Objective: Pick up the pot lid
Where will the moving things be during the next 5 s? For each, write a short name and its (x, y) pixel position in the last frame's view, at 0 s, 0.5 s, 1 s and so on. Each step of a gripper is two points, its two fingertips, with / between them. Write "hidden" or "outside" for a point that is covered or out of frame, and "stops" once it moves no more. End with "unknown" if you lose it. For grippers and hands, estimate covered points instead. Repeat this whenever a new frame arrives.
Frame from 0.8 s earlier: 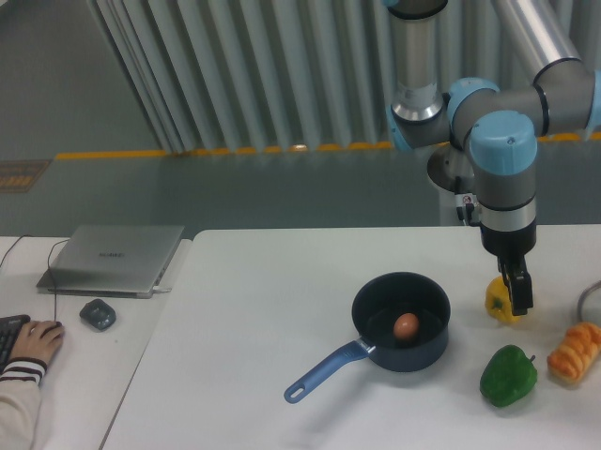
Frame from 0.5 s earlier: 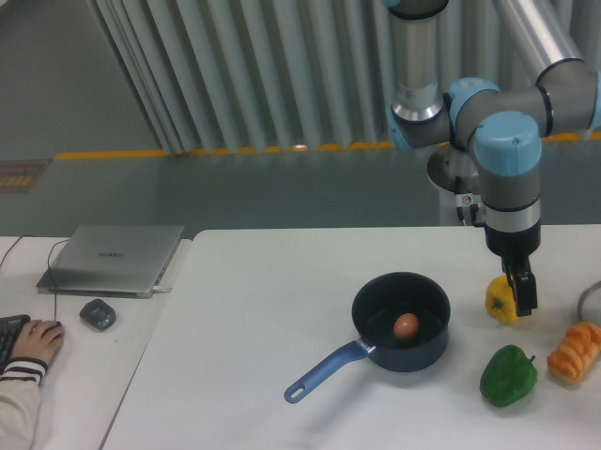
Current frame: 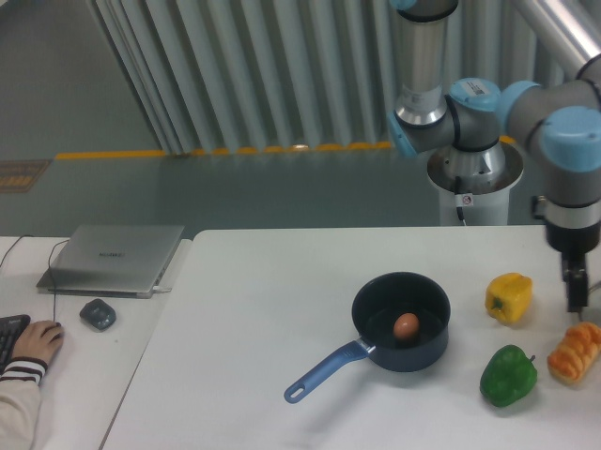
glass pot lid with blue knob: (593, 305) (593, 305) (593, 305) (593, 305) (594, 305) (594, 306) (596, 307) (594, 292) (592, 287) (565, 288) (538, 288)
robot gripper: (578, 310)/(569, 300) outside outside outside outside outside outside outside (599, 284)/(594, 272) (572, 284)/(565, 273) (545, 284)/(535, 273)

